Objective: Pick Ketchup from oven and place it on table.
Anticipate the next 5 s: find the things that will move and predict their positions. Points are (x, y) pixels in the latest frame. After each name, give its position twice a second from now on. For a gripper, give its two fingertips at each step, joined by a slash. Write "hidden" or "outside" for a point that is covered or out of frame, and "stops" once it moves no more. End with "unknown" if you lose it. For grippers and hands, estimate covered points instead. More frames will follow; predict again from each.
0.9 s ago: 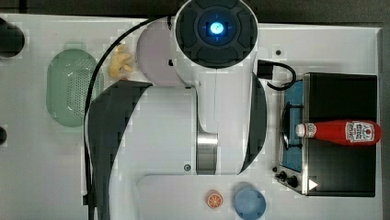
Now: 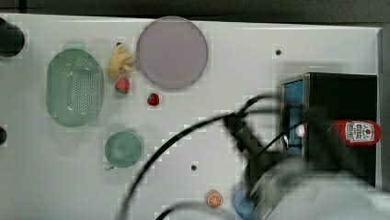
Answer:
red ketchup bottle: (340, 132) (340, 132) (340, 132) (340, 132) (345, 130) (322, 122) (291, 111) hidden hidden hidden hidden
gripper: (267, 173)/(240, 126) (311, 149)/(302, 113) (357, 148)/(356, 112) (348, 147)/(347, 115) (361, 142)/(364, 113) (355, 146)/(355, 124) (309, 109)/(302, 83) (197, 92)/(180, 71) (200, 127)/(186, 110) (223, 129)/(214, 114) (213, 134)/(198, 114)

